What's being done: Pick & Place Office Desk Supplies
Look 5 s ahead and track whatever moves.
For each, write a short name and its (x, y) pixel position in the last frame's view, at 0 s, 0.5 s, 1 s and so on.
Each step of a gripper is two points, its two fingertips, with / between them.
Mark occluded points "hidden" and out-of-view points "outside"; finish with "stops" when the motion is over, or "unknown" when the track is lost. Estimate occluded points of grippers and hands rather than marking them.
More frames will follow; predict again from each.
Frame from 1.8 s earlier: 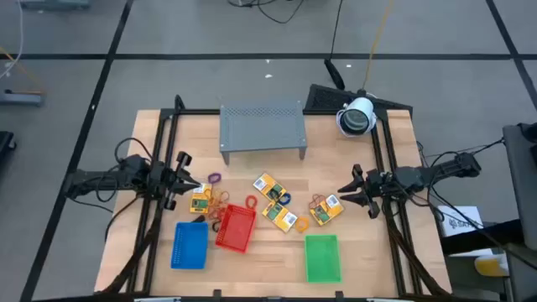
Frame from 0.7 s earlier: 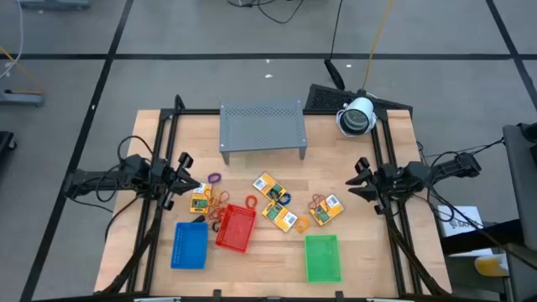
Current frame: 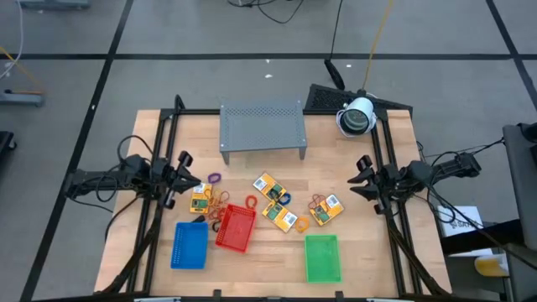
robot's left gripper: (202, 182)/(201, 184) (202, 182)/(201, 184) (202, 181)/(201, 183) (201, 180)/(200, 182) (202, 177)/(201, 179) (204, 181)/(204, 183) (210, 180)/(210, 182) (216, 181)/(216, 183) stops
robot's right gripper: (348, 191)/(346, 185) (348, 187)/(347, 181) (333, 185)/(332, 178) (309, 188)/(308, 181) (291, 195)/(289, 189) (284, 201)/(282, 196) (275, 200)/(273, 194) (271, 202)/(270, 197) (275, 201)/(274, 196) stops

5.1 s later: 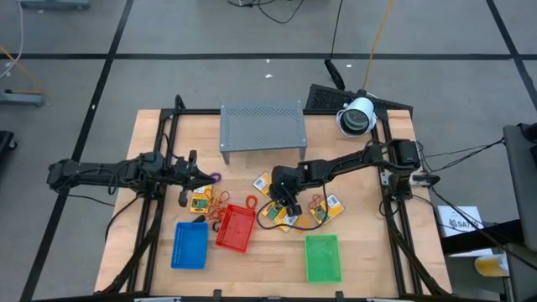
robot's right gripper: (276, 204)/(274, 197) (273, 206)/(272, 201) (270, 203)/(270, 203) (270, 206)/(270, 206) (269, 200)/(269, 200) (298, 218)/(298, 218) (316, 245)/(316, 245) (319, 259)/(319, 259) (323, 253)/(323, 253) (320, 258)/(319, 252) (306, 252)/(303, 246)

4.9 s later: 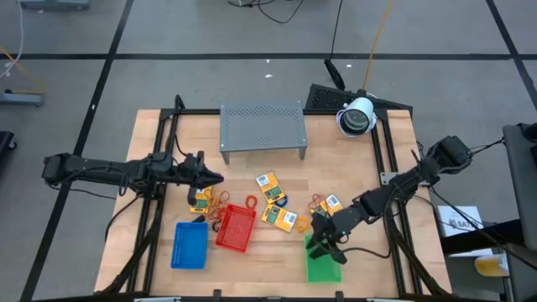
red rubber bands: (316, 201) (316, 201) (316, 201) (316, 201) (316, 201) (314, 202) (304, 205) (327, 231) (319, 248) (316, 256) (321, 251)
robot's right gripper: (308, 257)/(306, 250) (301, 230)/(299, 224) (311, 202)/(311, 195) (315, 199)/(315, 191) (318, 200)/(319, 192) (316, 198)/(316, 197) (306, 200)/(306, 200) (325, 225)/(325, 225) (322, 252)/(322, 252) (322, 252)/(322, 252) (327, 249)/(327, 249)

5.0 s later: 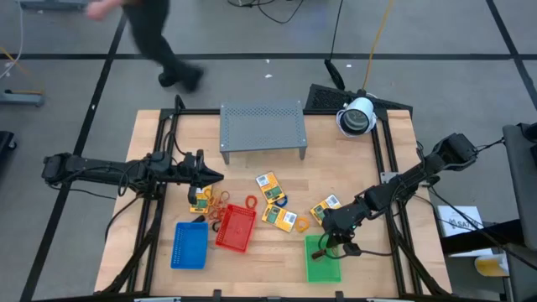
orange hair tie: (301, 224) (301, 224) (301, 224) (301, 224) (301, 224) (301, 224) (301, 224) (302, 223) (279, 213) (263, 191) (260, 186)
robot's left gripper: (224, 177)/(224, 179) (224, 177)/(224, 179) (224, 177)/(224, 179) (224, 177)/(224, 179) (224, 177)/(224, 179) (224, 178)/(224, 179) (224, 178)/(224, 179) (224, 177)/(224, 179) (224, 177)/(224, 179) (229, 179)/(228, 183) (245, 180)/(243, 189)
robot's right gripper: (327, 249)/(327, 249) (323, 255)/(319, 250) (307, 240)/(304, 235) (300, 221)/(299, 215) (302, 218)/(301, 212) (303, 222)/(302, 216) (304, 223)/(303, 218) (303, 219)/(302, 218) (276, 208)/(276, 208) (260, 185)/(260, 185) (257, 170)/(257, 170)

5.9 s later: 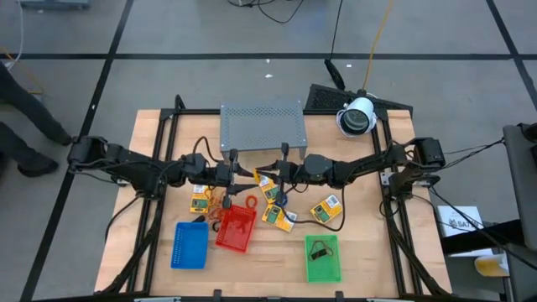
robot's left gripper: (259, 178)/(258, 186) (259, 177)/(258, 186) (259, 179)/(258, 184) (259, 181)/(259, 182) (259, 178)/(258, 185) (259, 175)/(258, 187) (259, 175)/(258, 187) (261, 168)/(261, 179) (277, 170)/(277, 182) (274, 171)/(274, 182) (270, 170)/(270, 182)

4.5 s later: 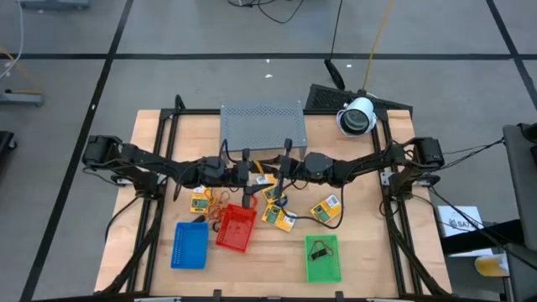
orange hair tie: (259, 168) (258, 168) (258, 170) (258, 172) (257, 171) (250, 169) (233, 173) (213, 190) (204, 199) hidden hidden
robot's left gripper: (274, 171)/(274, 182) (270, 170)/(270, 182) (270, 171)/(270, 182) (270, 174)/(270, 176) (270, 174)/(270, 175) (262, 172)/(263, 173) (243, 178)/(243, 179) (218, 214)/(218, 215) (201, 241)/(201, 241) (200, 247)/(200, 247) (193, 242)/(198, 246)
robot's right gripper: (256, 165)/(256, 165) (256, 166)/(256, 166) (256, 168)/(256, 168) (256, 169)/(256, 169) (256, 171)/(256, 167) (257, 172)/(258, 164) (260, 174)/(261, 166) (265, 174)/(267, 166) (270, 171)/(271, 164) stops

